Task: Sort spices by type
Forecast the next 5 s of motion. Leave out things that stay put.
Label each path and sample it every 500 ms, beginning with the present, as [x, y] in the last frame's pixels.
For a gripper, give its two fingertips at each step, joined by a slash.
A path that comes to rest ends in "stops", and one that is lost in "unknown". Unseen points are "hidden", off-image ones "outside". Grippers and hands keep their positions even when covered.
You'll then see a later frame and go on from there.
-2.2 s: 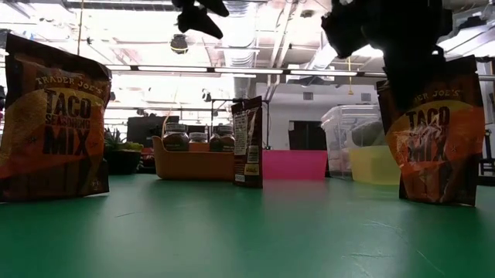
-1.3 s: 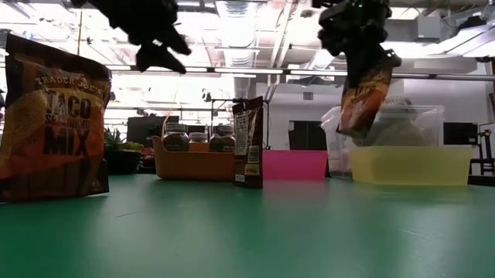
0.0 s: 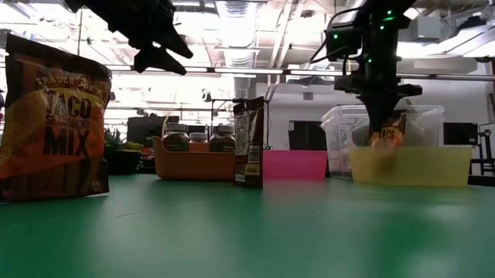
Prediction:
taco seasoning packet: [248, 142] [248, 142] [248, 142] [248, 142] [249, 142] [249, 142] [268, 128] [325, 89] [395, 66] [420, 87] [407, 118]
robot's left gripper: [187, 72]/[192, 58] [187, 71]/[191, 57] [183, 73]/[187, 59] [179, 68]/[182, 50] [162, 75]/[164, 57] [162, 72]/[162, 55] [161, 66]/[162, 48] [161, 62]/[162, 44] stops
robot's right gripper: [376, 133]/[377, 133] [366, 135]/[379, 136] [350, 94]/[367, 98] [279, 57]/[296, 73] [236, 84]/[256, 92] [239, 119]/[256, 122] [265, 117]/[266, 118] [328, 70]/[328, 70] [396, 60]/[396, 61] [430, 87]/[431, 87] [393, 99]/[394, 99]

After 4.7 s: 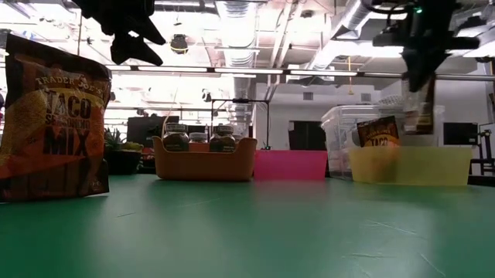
taco seasoning packet: [418, 99] [400, 131] [406, 145] stops
taco seasoning packet: [54, 124] [54, 124] [54, 124] [54, 124] [54, 124] [54, 124] [54, 124] [94, 125] [160, 127] [212, 130] [242, 135]
robot's left gripper: [162, 62]/[164, 45] [162, 63]/[165, 46] [162, 65]/[166, 48] [162, 65]/[166, 47] [159, 59]/[160, 37] [121, 11]/outside [95, 16]/outside [85, 98]/[88, 86] [148, 94]/[148, 94] [243, 99]/[243, 99] [257, 100]/[257, 100]
robot's right gripper: [414, 93]/[415, 92] [393, 116]/[394, 116] [398, 137]/[400, 137] [394, 140]/[406, 140] [384, 100]/[402, 103] [356, 63]/[373, 70] [330, 53]/[347, 61] [345, 18]/[357, 32] outside/[383, 18] [395, 1]/[405, 19] [361, 15]/[377, 31]

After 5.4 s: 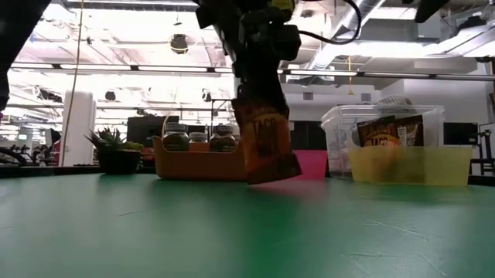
taco seasoning packet: [265, 138] [258, 142] [258, 142] [264, 141] [292, 136] [321, 132] [352, 123] [389, 107] [425, 91] [439, 100] [437, 125]
robot's left gripper: [282, 109]/[282, 109] [282, 113]/[285, 103] [258, 48]/[262, 37] [207, 36]/[211, 23] [190, 14]/outside [181, 21]/[185, 6] [181, 21]/[186, 6] [187, 21]/[191, 8] stops
robot's right gripper: [407, 9]/[418, 26] [415, 9]/[426, 25] [375, 5]/[381, 28] [293, 8]/[295, 32] [252, 79]/[255, 95] [260, 121]/[261, 124] [393, 95]/[393, 95] [479, 84]/[479, 85] [449, 74]/[450, 74] [428, 104]/[429, 104] [429, 129]/[431, 129]

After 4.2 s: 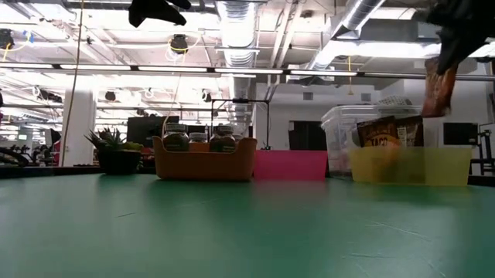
taco seasoning packet: [381, 149] [381, 149] [381, 149] [377, 150] [369, 151] stops
taco seasoning packet: [407, 149] [406, 149] [406, 150] [402, 154] [395, 162] stops
taco seasoning packet: [439, 85] [438, 110] [437, 135] [429, 157] [415, 169] stops
robot's left gripper: [187, 21]/[190, 9] [187, 21]/[190, 9] [187, 22]/[190, 9] [186, 22]/[190, 8] [186, 21]/[189, 6] [162, 8]/outside outside [24, 38]/outside outside outside [9, 134]/outside
robot's right gripper: [438, 75]/[439, 75] [429, 120]/[429, 120] [424, 134]/[430, 134] [420, 127]/[442, 128] [424, 112]/[443, 115] [403, 91]/[417, 97] [361, 88]/[374, 100] [350, 65]/[364, 79] [347, 53]/[360, 69] stops

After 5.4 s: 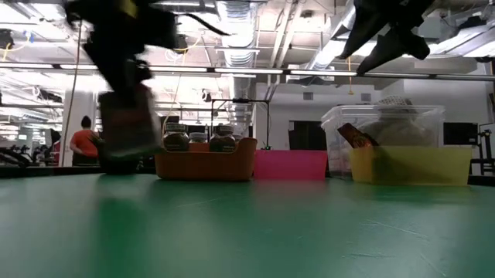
smoked paprika tin: [128, 122] [243, 139] [252, 158] [252, 158] [252, 158] [252, 158] [252, 158] [252, 157] [252, 157] [257, 114] [262, 83]
robot's left gripper: [131, 115]/[121, 105] [241, 128]/[240, 125] [255, 132]/[254, 125] [229, 96]/[233, 87] [193, 70]/[202, 57] [181, 61]/[190, 47] [177, 64]/[183, 51] [178, 64]/[184, 52] [174, 66]/[182, 55] [168, 69]/[180, 63] [178, 61]/[192, 57]
robot's right gripper: [342, 59]/[357, 74] [374, 63]/[391, 78] [388, 61]/[404, 76] [345, 47]/[353, 65] [280, 77]/[288, 95] [241, 103]/[249, 111] [247, 111]/[256, 123] [247, 135]/[255, 143] [250, 162]/[257, 165] [254, 119]/[264, 126] [253, 83]/[266, 88]

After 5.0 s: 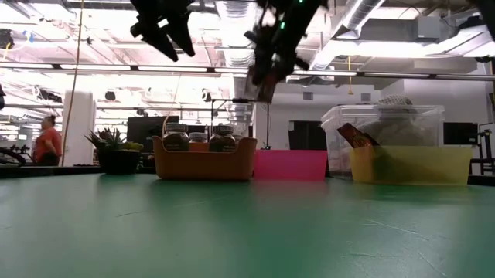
smoked paprika tin: [262, 83] [265, 117] [267, 151] [267, 154] [268, 158] stops
robot's left gripper: [178, 61]/[192, 57] [180, 58]/[198, 52] [181, 60]/[199, 52] [182, 57]/[198, 50] [182, 55]/[196, 47] [181, 55]/[196, 48] [164, 51]/[165, 32] [93, 27]/outside outside outside outside
robot's right gripper: [253, 83]/[266, 88] [257, 133]/[272, 137] [256, 143]/[274, 148] [257, 144]/[275, 148] [259, 150]/[278, 153] [253, 148]/[275, 153] [254, 119]/[275, 122] [286, 103]/[299, 101] [295, 27]/[305, 35] outside outside

